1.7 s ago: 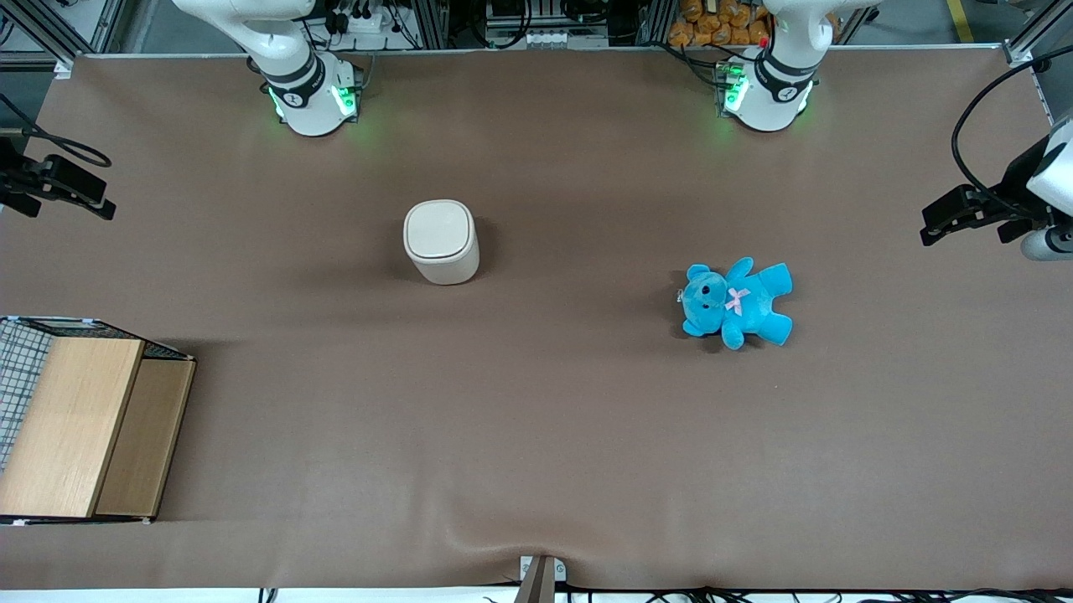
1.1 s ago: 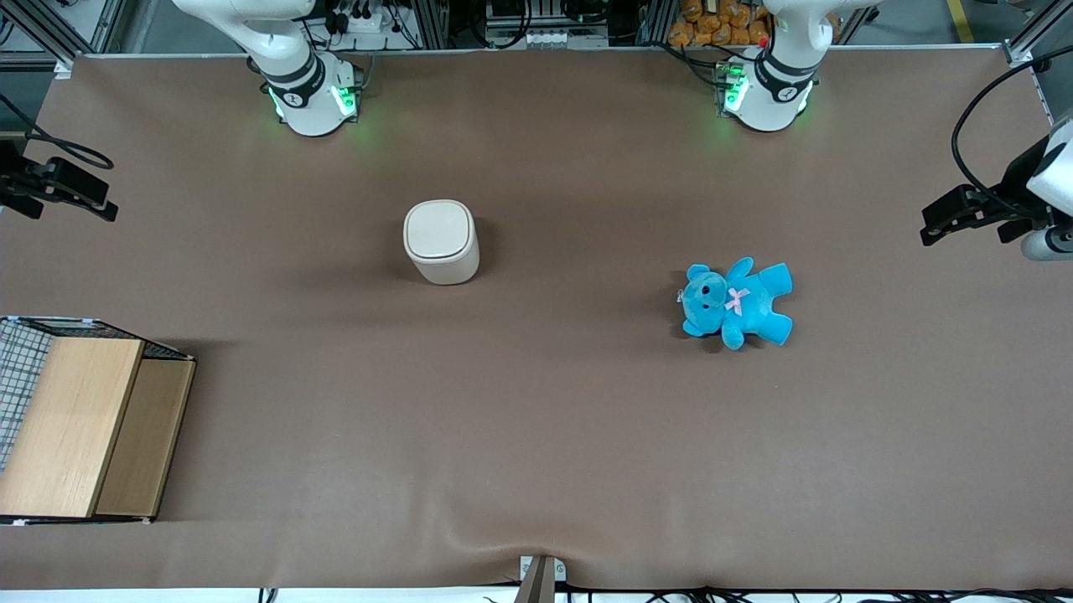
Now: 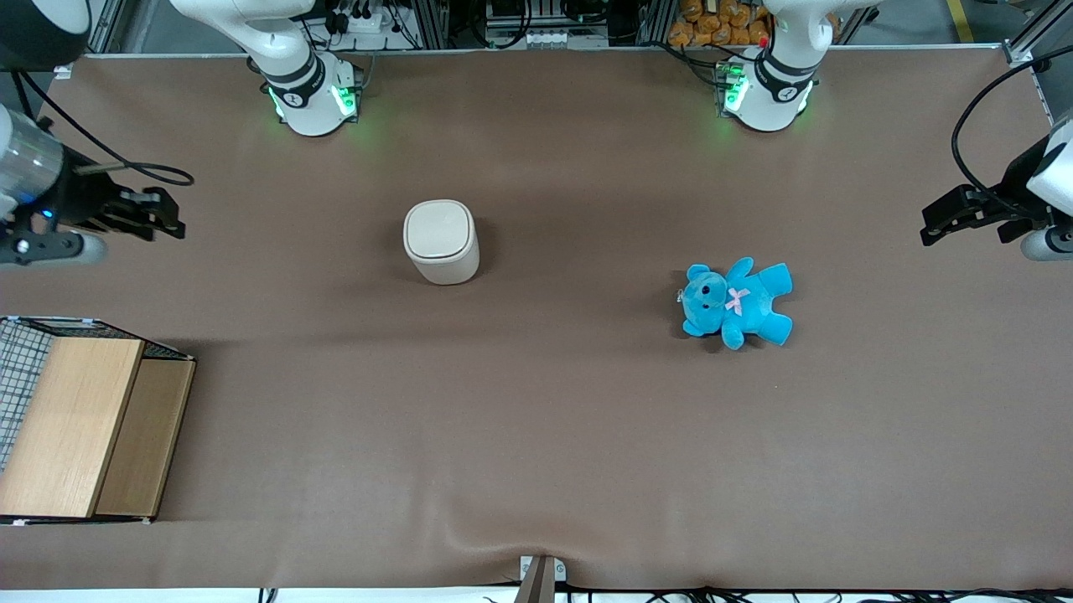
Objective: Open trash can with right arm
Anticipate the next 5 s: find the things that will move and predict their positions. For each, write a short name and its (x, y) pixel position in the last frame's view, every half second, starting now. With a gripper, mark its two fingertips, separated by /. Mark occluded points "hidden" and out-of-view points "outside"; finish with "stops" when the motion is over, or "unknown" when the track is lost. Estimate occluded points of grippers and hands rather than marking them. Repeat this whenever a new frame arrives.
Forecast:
gripper: (153, 235)/(185, 232) (248, 238)/(249, 238) (323, 244)/(323, 244) (375, 248)/(376, 248) (402, 236)/(403, 236) (413, 234)/(413, 233) (416, 232)/(416, 232) (416, 234)/(417, 234) (416, 235)/(417, 235) (414, 223)/(415, 223) (432, 214)/(432, 213)

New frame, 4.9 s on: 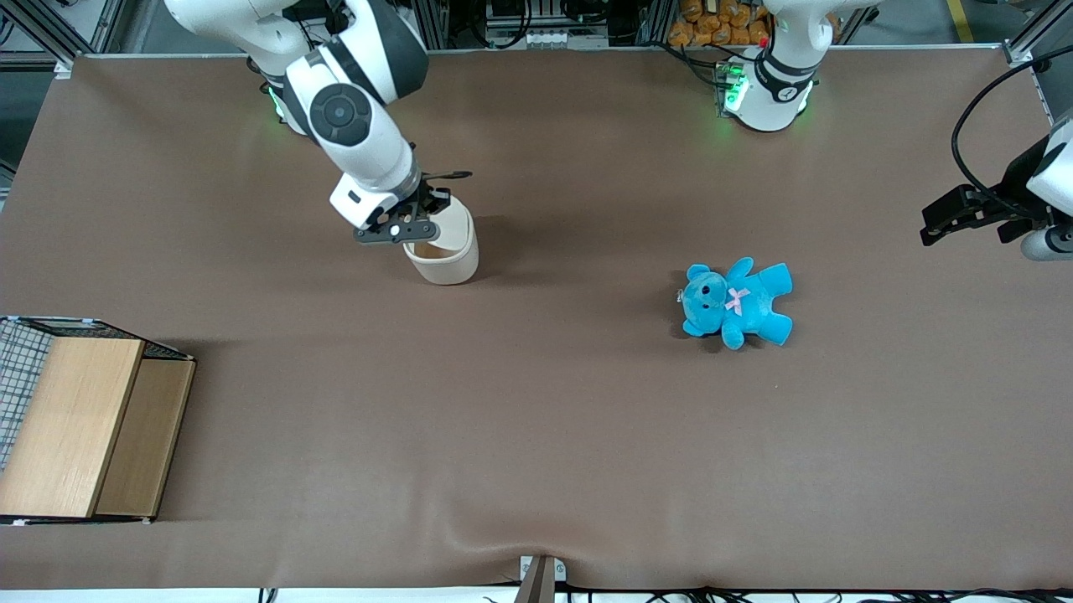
gripper: (425, 217)/(426, 217) (444, 204)/(446, 204) (439, 197)/(472, 196) (354, 211)/(408, 219) (281, 227)/(334, 240) (227, 233)/(276, 251) (175, 232)/(228, 248) (116, 206)/(176, 218) (85, 197)/(148, 207) (73, 211)/(138, 219) (70, 222)/(135, 228)

